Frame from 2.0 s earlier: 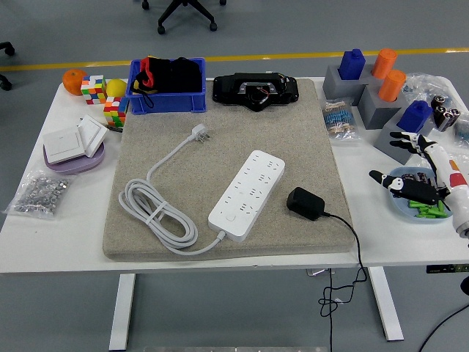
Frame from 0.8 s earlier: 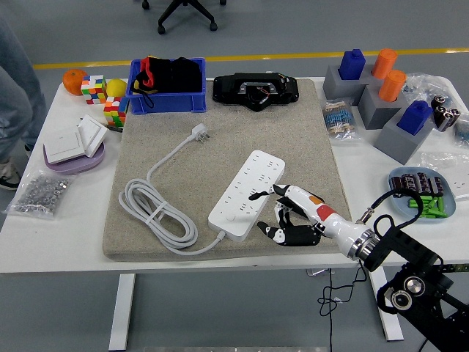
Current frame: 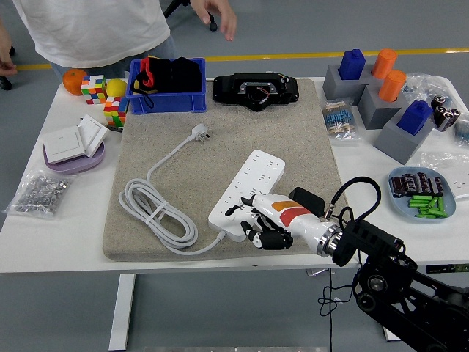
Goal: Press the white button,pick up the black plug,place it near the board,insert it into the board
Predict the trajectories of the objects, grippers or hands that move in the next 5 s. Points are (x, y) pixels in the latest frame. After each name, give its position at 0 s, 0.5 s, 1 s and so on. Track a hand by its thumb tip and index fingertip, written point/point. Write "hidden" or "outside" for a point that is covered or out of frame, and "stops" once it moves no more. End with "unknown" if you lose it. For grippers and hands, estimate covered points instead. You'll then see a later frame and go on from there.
black and white robot hand: (243, 223)/(226, 214) (240, 218)/(224, 210) (236, 225)/(221, 219) (243, 220)/(227, 214) (246, 220)/(231, 214) (247, 222)/(231, 216) (248, 225)/(231, 218) (248, 215)/(235, 201) (263, 206)/(257, 173) (285, 212)/(288, 165) (296, 216)/(301, 173)
human hand on the left: (15, 67)/(15, 73) (56, 21)/(56, 27) (91, 7)/(92, 12) (96, 15)/(96, 19) (96, 16)/(97, 20) (97, 18)/(97, 22) (98, 20)/(99, 24) (103, 25)/(102, 30) (97, 39)/(96, 44) (93, 46)/(91, 50) (92, 46)/(89, 50)
human hand on the right: (207, 23)/(224, 34) (242, 153)/(292, 161) (243, 161)/(288, 169) (244, 162)/(287, 169) (244, 162)/(287, 169) (244, 162)/(287, 169) (244, 162)/(287, 169) (243, 163)/(287, 169) (241, 166)/(287, 167) stops

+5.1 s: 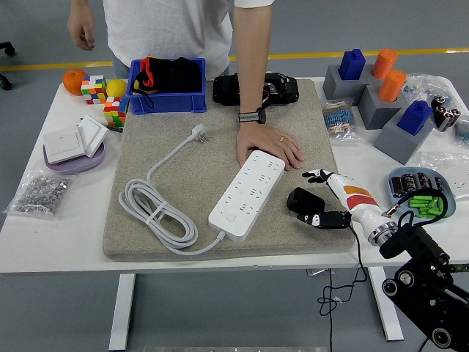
black power adapter plug: (306, 204) (306, 202) (307, 200) (306, 195) (289, 173) (273, 174) (267, 186) (268, 187) (269, 188) (266, 190) (265, 192)
black and white robot hand: (298, 216)/(303, 175) (301, 213)/(306, 182) (302, 212)/(303, 186) (301, 208)/(300, 182) (284, 188)/(285, 160) (268, 188)/(269, 160) (263, 199)/(263, 171) (264, 200)/(264, 173) (264, 202)/(265, 175) (261, 204)/(263, 177) (260, 205)/(261, 178)
human hand on the left: (92, 45)/(89, 50) (86, 44)/(84, 48) (153, 108)/(153, 122) (213, 199)/(221, 215) (212, 200)/(219, 217) (212, 199)/(219, 217) (213, 198)/(219, 217) (213, 197)/(219, 217) (214, 197)/(220, 217) stops
human hand on the right: (241, 166)/(287, 169) (241, 166)/(287, 169) (279, 49)/(289, 57) (238, 79)/(265, 76) stops

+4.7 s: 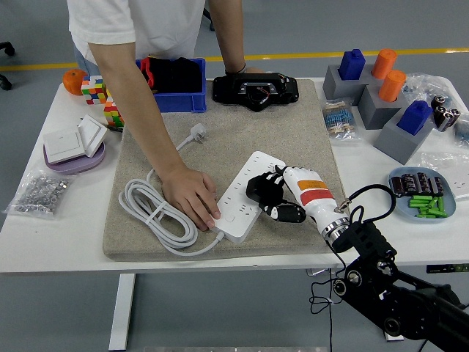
black power adapter plug: (265, 191) (265, 192) (267, 193) (269, 193) (269, 196) (267, 198) (266, 192) (265, 188) (270, 177) (279, 175) (276, 177)
black and white robot hand: (259, 205)/(261, 177) (260, 206)/(262, 178) (262, 207)/(263, 179) (263, 207)/(264, 180) (263, 210)/(265, 182) (260, 212)/(266, 184) (259, 206)/(266, 178) (259, 202)/(264, 174) (263, 191)/(269, 164) (272, 187)/(278, 161) (268, 190)/(275, 164)

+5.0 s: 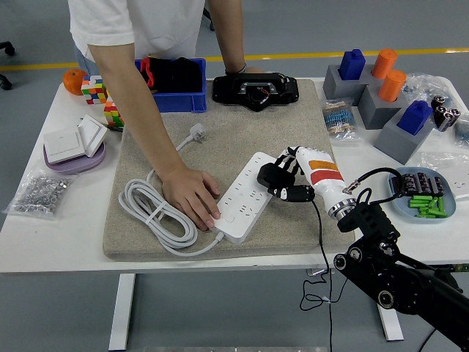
human hand on the left: (219, 194)/(218, 218) (219, 194)/(218, 218) (219, 194)/(218, 218) (231, 185)/(217, 219) (234, 201)/(222, 236) (235, 205)/(224, 240) stops

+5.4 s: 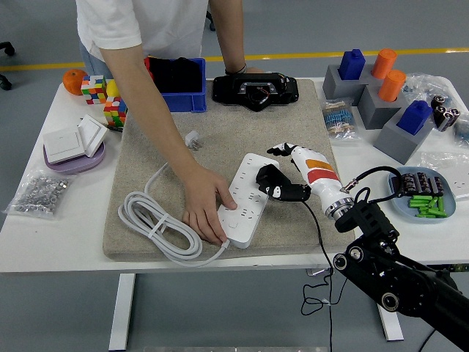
black power adapter plug: (273, 180) (273, 180) (273, 180) (270, 178) (266, 175) stops
black and white robot hand: (259, 188)/(267, 152) (258, 194)/(269, 156) (262, 204)/(277, 172) (254, 201)/(270, 171) (243, 199)/(259, 167) (238, 201)/(251, 169) (235, 195)/(243, 163) (235, 176)/(243, 140) (302, 133)/(316, 97) (380, 122)/(401, 94) (426, 110)/(449, 88)
human hand on the left: (235, 208)/(225, 241) (220, 207)/(216, 237) (222, 203)/(213, 231) (229, 199)/(218, 230) (235, 188)/(223, 229) (229, 185)/(224, 229) (230, 185)/(224, 228) (233, 185)/(226, 227) (60, 4)/(44, 16) outside outside
human hand on the right: (238, 80)/(264, 78) (238, 80)/(264, 78) (238, 80)/(264, 78) (238, 80)/(264, 78) (238, 80)/(264, 78) (238, 80)/(264, 78) (238, 80)/(264, 78) (238, 80)/(264, 78) (232, 76)/(251, 78) (87, 19)/(99, 23) outside

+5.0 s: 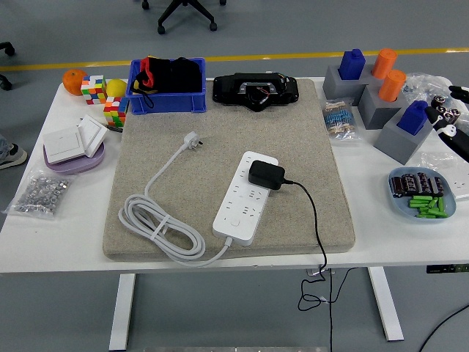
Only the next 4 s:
robot's right hand: (447, 98) outside outside outside outside outside outside outside outside

